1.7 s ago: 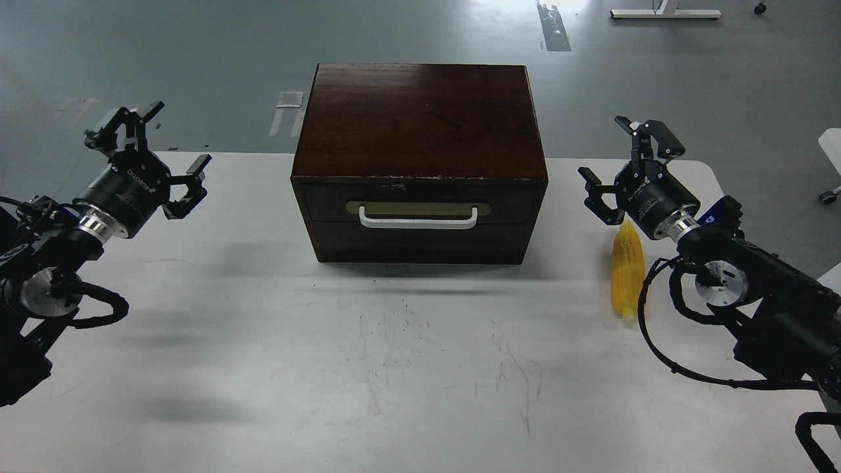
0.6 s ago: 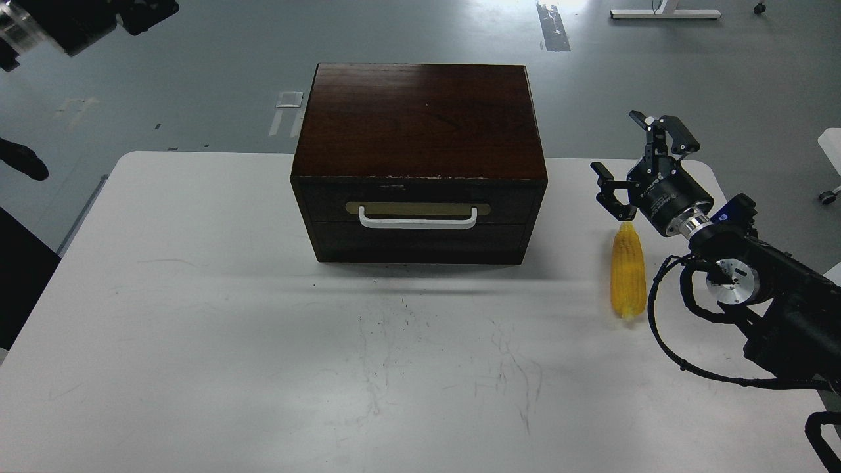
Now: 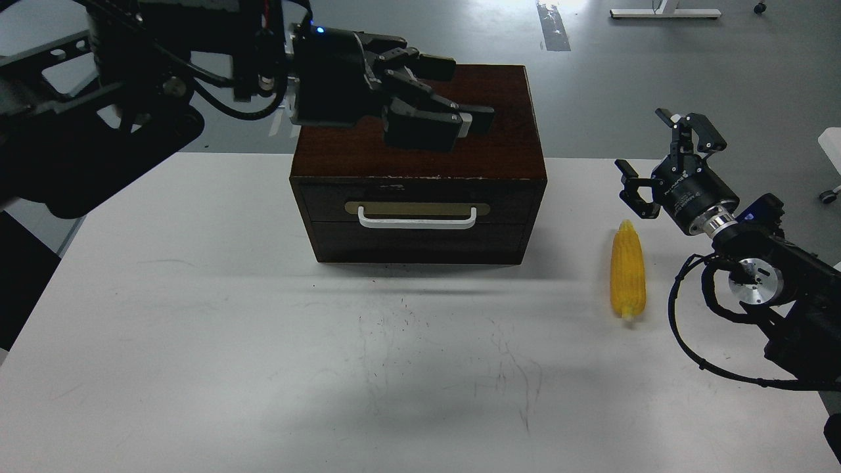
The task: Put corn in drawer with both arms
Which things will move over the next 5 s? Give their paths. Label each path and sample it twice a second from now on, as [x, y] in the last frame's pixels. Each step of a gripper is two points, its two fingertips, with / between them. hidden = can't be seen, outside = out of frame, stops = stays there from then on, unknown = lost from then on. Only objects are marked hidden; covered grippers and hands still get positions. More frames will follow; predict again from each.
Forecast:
wooden drawer with white handle: [418, 202] [418, 202] [418, 202] [418, 202] [418, 202] [418, 202] [418, 202] [419, 204] [422, 212] [423, 227] [424, 242]
robot's left gripper: [492, 120]/[457, 75] [440, 240]/[428, 179] [411, 255]/[403, 196] [417, 263]/[411, 204] [413, 266]/[407, 208] [421, 270]/[415, 213] [415, 278]/[411, 222] [423, 297]/[421, 239] [426, 326]/[429, 265] [429, 374]/[441, 307] [420, 394]/[434, 325]
robot's right gripper: [660, 112]/[621, 159] [665, 115]/[626, 161] [668, 115]/[629, 161] [672, 117]/[633, 163] [681, 117]/[640, 162] [688, 116]/[646, 162] stops

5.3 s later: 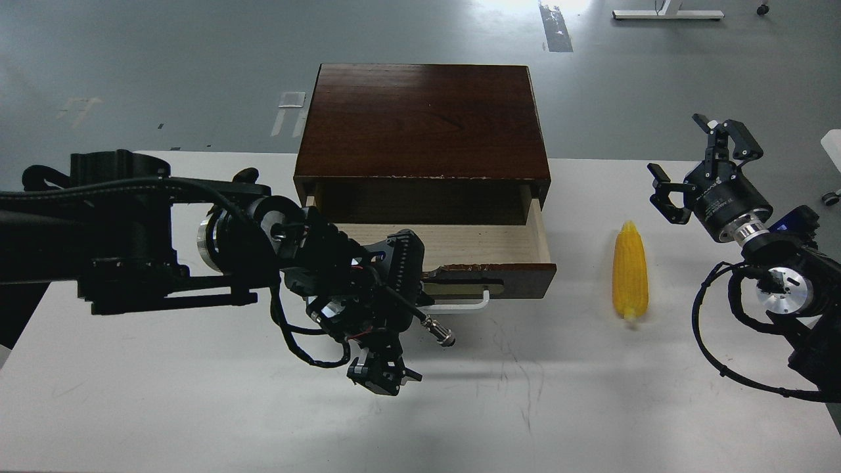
yellow corn cob: [628, 272] [628, 272] [628, 272] [628, 272] [628, 272] [628, 272] [628, 272] [628, 272] [628, 272] [625, 271] [571, 220]
robot's left gripper: [420, 387]/[433, 319] [424, 385]/[438, 316] [425, 373]/[435, 306] [511, 311]/[504, 233] outside outside/[233, 41] outside/[218, 53] outside/[222, 52] outside/[221, 57] stops
robot's right gripper: [697, 118]/[654, 163] [698, 119]/[655, 164] [698, 120]/[655, 165] [708, 117]/[663, 162] [717, 115]/[672, 160] [751, 88]/[705, 139] [677, 132]/[689, 170] [636, 231]/[676, 234] [620, 262]/[660, 262] [601, 271]/[630, 270] [611, 277]/[622, 276]

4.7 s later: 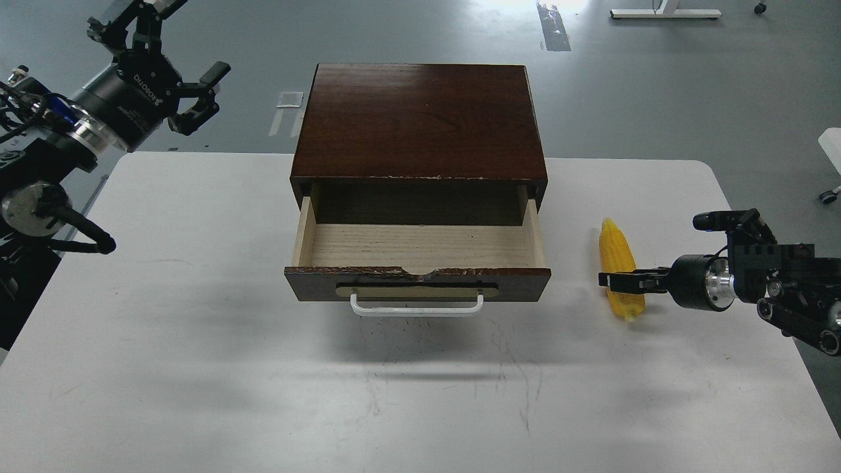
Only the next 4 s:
yellow corn cob: [622, 271] [535, 183] [448, 96] [375, 130] [388, 183] [401, 234] [405, 243] stops
robot's left gripper: outside/[217, 55] outside/[217, 56] outside/[214, 52] outside/[193, 46] outside/[186, 45] outside/[178, 52] outside/[178, 52] outside/[183, 52] [168, 20]/[213, 81]
robot's right gripper: [604, 280]/[621, 279] [615, 223]/[626, 222] [490, 55]/[503, 45] [394, 162]/[398, 143] [403, 239]/[404, 210] [412, 258]/[415, 213] [388, 212]/[402, 154] outside [628, 56]/[617, 107]

